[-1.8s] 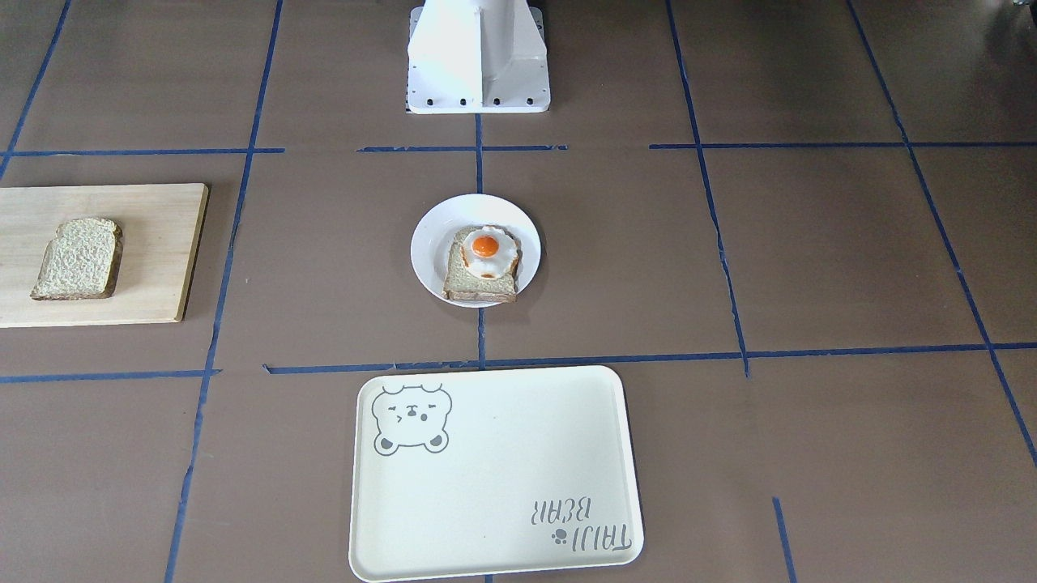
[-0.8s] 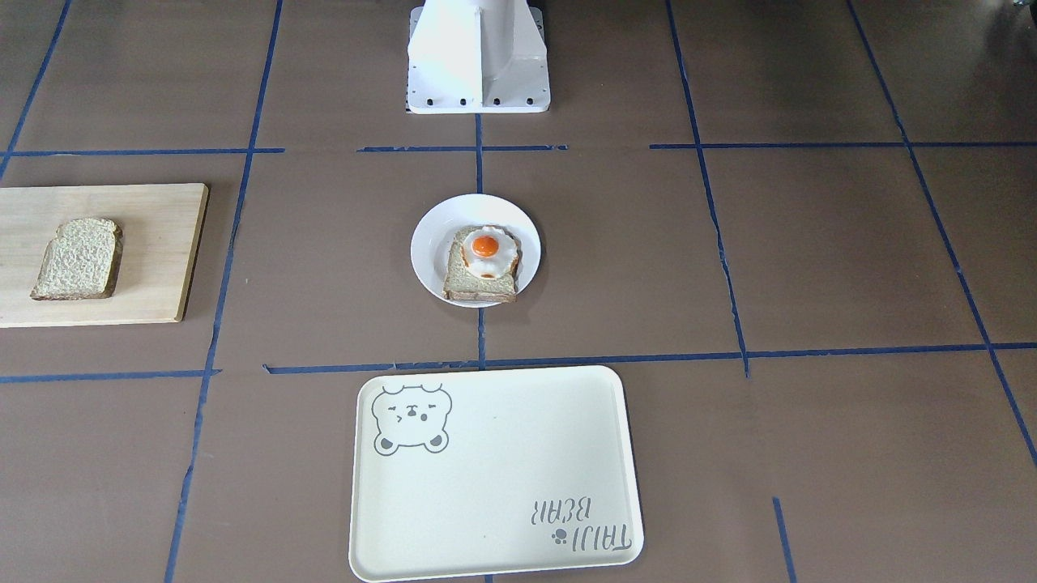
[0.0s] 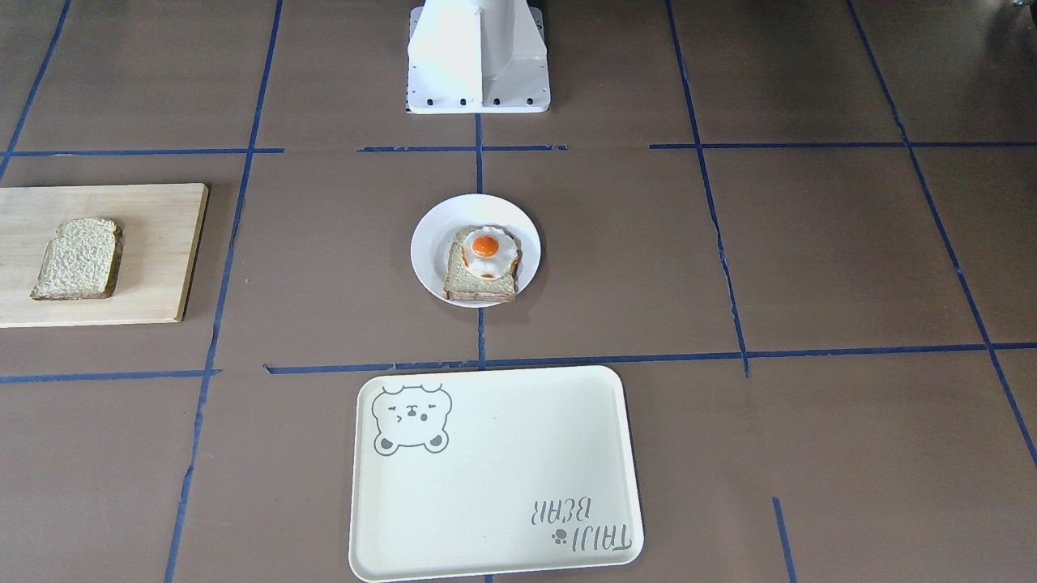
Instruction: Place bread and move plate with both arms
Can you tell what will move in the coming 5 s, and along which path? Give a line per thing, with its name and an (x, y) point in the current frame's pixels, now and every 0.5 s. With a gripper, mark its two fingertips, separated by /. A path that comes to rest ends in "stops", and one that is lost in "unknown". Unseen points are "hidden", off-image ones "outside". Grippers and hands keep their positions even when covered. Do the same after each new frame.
plain bread slice: (78, 259) (78, 259) (78, 259) (78, 259) (78, 259) (78, 259) (77, 259) (76, 259) (79, 259) (103, 257) (127, 255)
robot's right gripper: outside outside (23, 244)/outside (57, 252)/(3, 255) (71, 252)/(23, 256) (70, 259)/(31, 262) (63, 263)/(44, 264) (55, 263)/(51, 263) (54, 260)/(52, 260) (46, 245)/(44, 245) (48, 235)/(46, 235)

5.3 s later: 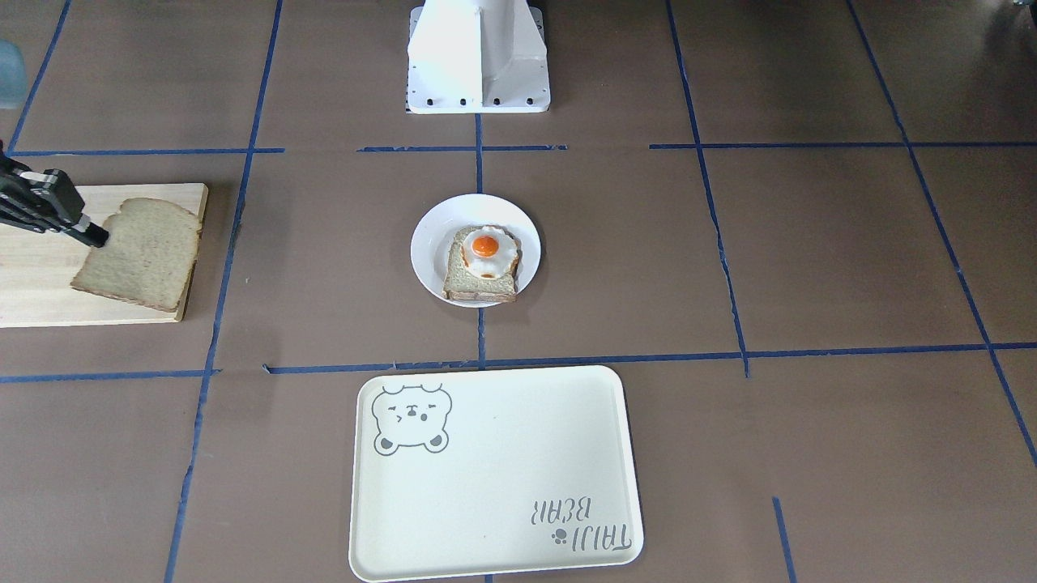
plain bread slice: (141, 254) (293, 239) (445, 224) (480, 229) (481, 239) stops
robot's left gripper: outside outside outside outside outside outside outside outside (946, 240)/(908, 229) (788, 258)/(751, 249) (651, 242)/(620, 229)
robot's right gripper: (105, 244)/(104, 244) (320, 235)/(318, 235) (443, 208)/(441, 209) (465, 218)/(463, 218) (456, 230)/(454, 231) (466, 231)/(442, 238) (448, 241)/(397, 252) (353, 252)/(288, 257) (232, 263)/(157, 271) (122, 266)/(42, 278) (46, 265)/outside

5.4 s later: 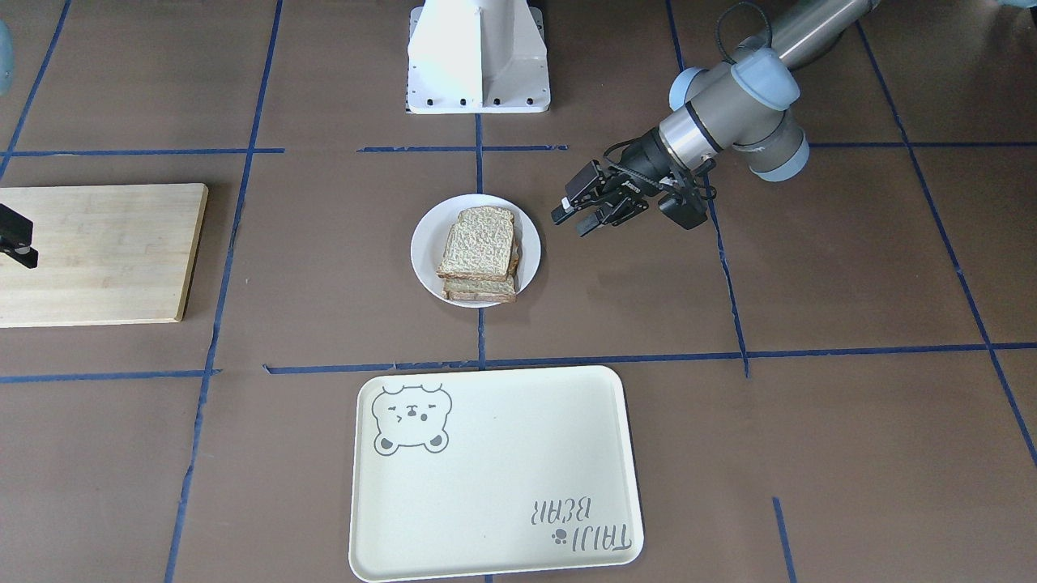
plain bread slice: (478, 243) (478, 243) (478, 243) (476, 243) (473, 242) (469, 241) (464, 254) (459, 274) (475, 355) (490, 436) (499, 474)
round white plate: (475, 249) (475, 249) (475, 249) (474, 250) (472, 250) (470, 251) (466, 262) (461, 280) (477, 356) (493, 432) (502, 468)
bread slice with fried egg: (481, 264) (481, 264) (481, 264) (480, 264) (478, 265) (475, 265) (475, 279) (477, 301) (496, 377) (515, 453) (524, 489)
robot's left gripper: (576, 235)/(552, 222) (553, 249)/(536, 241) (543, 254)/(530, 249) (533, 249)/(520, 243) (519, 244)/(507, 239) (513, 242)/(506, 239) (497, 232)/(495, 232) (500, 249)/(500, 249) (522, 358)/(522, 359) (523, 426)/(522, 427) (543, 426)/(534, 436)
robot's right gripper: (34, 264)/outside (33, 263)/outside (33, 263)/outside (33, 263)/outside (32, 263)/outside (30, 262)/outside (13, 257)/outside outside outside outside outside

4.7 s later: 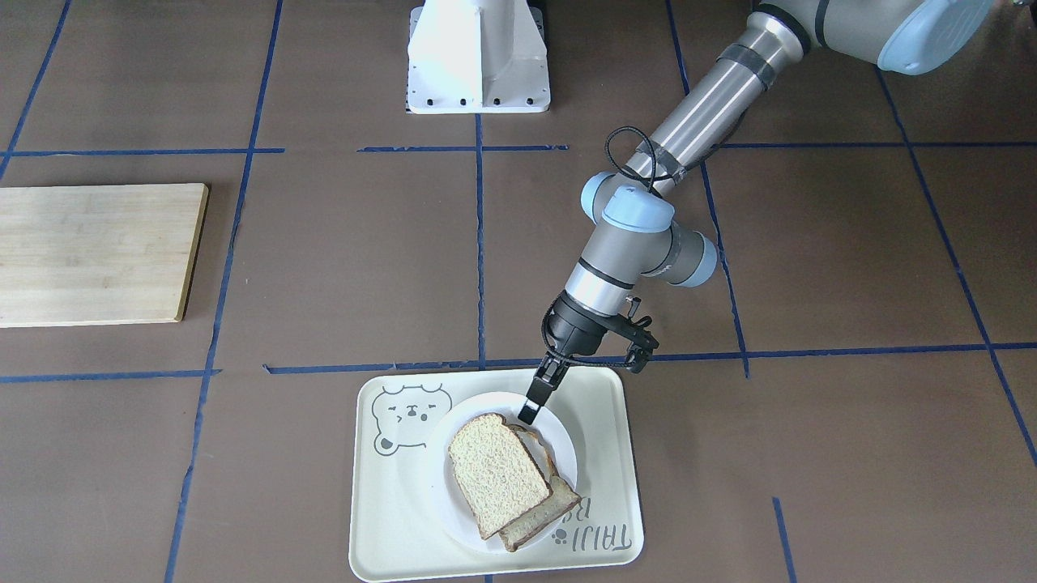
robot's left gripper: (523, 430)/(522, 432) (593, 414)/(576, 433) (774, 380)/(741, 403) outside/(995, 369) outside outside outside stops

